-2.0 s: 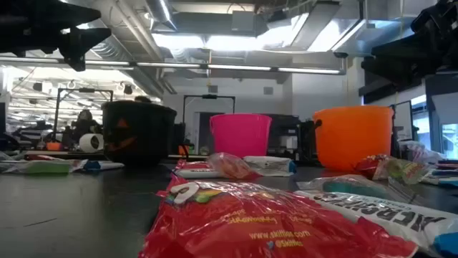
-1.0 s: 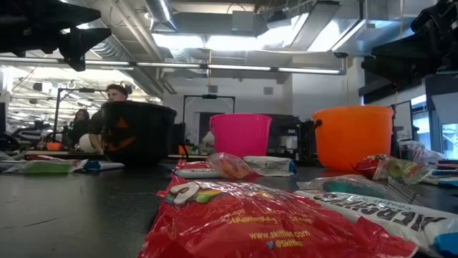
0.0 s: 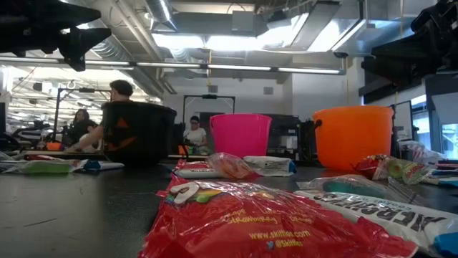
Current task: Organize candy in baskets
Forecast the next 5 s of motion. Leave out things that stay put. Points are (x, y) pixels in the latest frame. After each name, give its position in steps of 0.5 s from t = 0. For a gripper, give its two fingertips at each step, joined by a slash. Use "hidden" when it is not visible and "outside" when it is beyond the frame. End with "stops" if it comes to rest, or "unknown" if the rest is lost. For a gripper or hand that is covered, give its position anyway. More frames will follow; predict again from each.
left gripper: (101, 14)/(112, 32) (101, 14)/(112, 32) (101, 14)/(112, 32) (101, 14)/(112, 32) (101, 13)/(112, 31) (101, 11)/(112, 28) (101, 8)/(111, 25) (101, 6)/(111, 23) (109, 22)/(113, 36) (105, 18)/(112, 35) (99, 26)/(108, 42)

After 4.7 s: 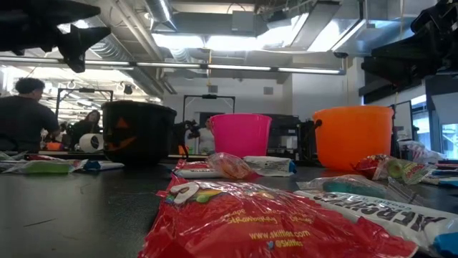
green candy in clear wrapper: (45, 167) (45, 167) (45, 167) (45, 167) (45, 167) (42, 166) (57, 148) (103, 107) (149, 66) (194, 54) (217, 69)
left gripper: (100, 10)/(111, 31) (99, 36)/(107, 49) (97, 63)/(103, 67) (96, 89)/(99, 85) (69, 132)/(85, 129) (53, 160)/(71, 152) (68, 150)/(80, 138) (114, 103)/(124, 93) (159, 56)/(168, 48) (199, 46)/(203, 41) (220, 62)/(222, 58)

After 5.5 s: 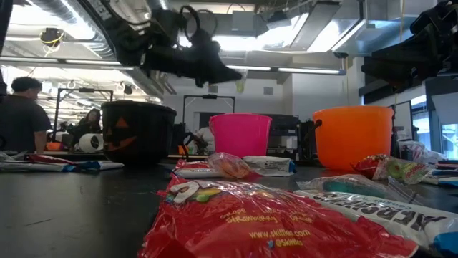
white and blue candy bar: (99, 166) (99, 166) (99, 166) (99, 166) (99, 166) (99, 166) (99, 166) (99, 166) (99, 166) (106, 166) (111, 166)
left gripper: (241, 78)/(242, 75) (236, 93)/(242, 88) (209, 83)/(214, 78) (181, 74)/(184, 70) (155, 84)/(159, 79) (110, 123)/(120, 115) (81, 128)/(97, 128) (64, 133)/(82, 132) (70, 149)/(88, 146) (88, 166)/(102, 159) (100, 171)/(109, 164)

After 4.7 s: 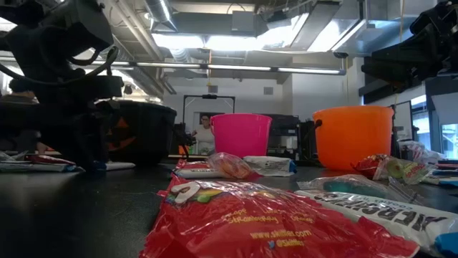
white and blue candy bar: (110, 166) (112, 166) (158, 99) (159, 72) (148, 73) (145, 92) hidden hidden hidden hidden hidden
left gripper: (94, 171)/(106, 162) (104, 171)/(111, 166) (146, 95)/(152, 89) (151, 69)/(157, 64) (143, 71)/(149, 67) (140, 80)/(147, 77) (145, 73)/(149, 70) (140, 43)/(144, 40) (136, 30)/(139, 27) (128, 40)/(132, 36) (115, 59)/(118, 55)

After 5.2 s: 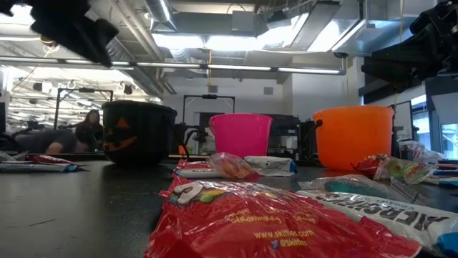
red candy packet: (52, 161) (52, 161) (52, 161) (52, 161) (52, 161) (53, 161) (58, 162) (64, 162) (87, 152) (148, 101) (203, 41)
left gripper: (108, 67)/(112, 64) (48, 114)/(67, 116) (57, 119)/(72, 122) (72, 133)/(82, 135) (67, 140)/(73, 139) (49, 158)/(56, 155) (50, 166)/(56, 161) (57, 165)/(62, 160) (78, 154)/(83, 149) (136, 103)/(143, 97) (194, 41)/(200, 35)

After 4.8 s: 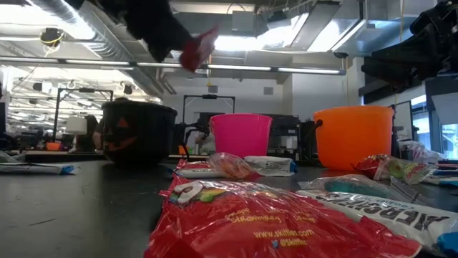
red candy packet: (199, 49) (210, 29) (219, 23) (221, 22) (222, 19) (223, 17) (225, 12) (225, 11) (225, 11) (223, 8) (222, 5)
left gripper: (188, 50)/(195, 44) (203, 26)/(208, 22) (214, 19)/(217, 15) (217, 19)/(220, 15) (218, 16)/(221, 11) (219, 13)/(222, 9) (221, 9)/(224, 5) (221, 8)/(224, 4) (221, 8)/(224, 4) (220, 5)/(223, 3) (219, 3)/(221, 1)
right gripper: (371, 54)/(361, 68) (371, 52)/(361, 66) (370, 49)/(360, 63) (367, 36)/(360, 53) (358, 28)/(352, 46) (343, 27)/(338, 44) (319, 20)/(317, 36) (249, 11)/(256, 24) (232, 1)/(239, 11) (227, 0)/(236, 7) (222, 0)/(233, 3)

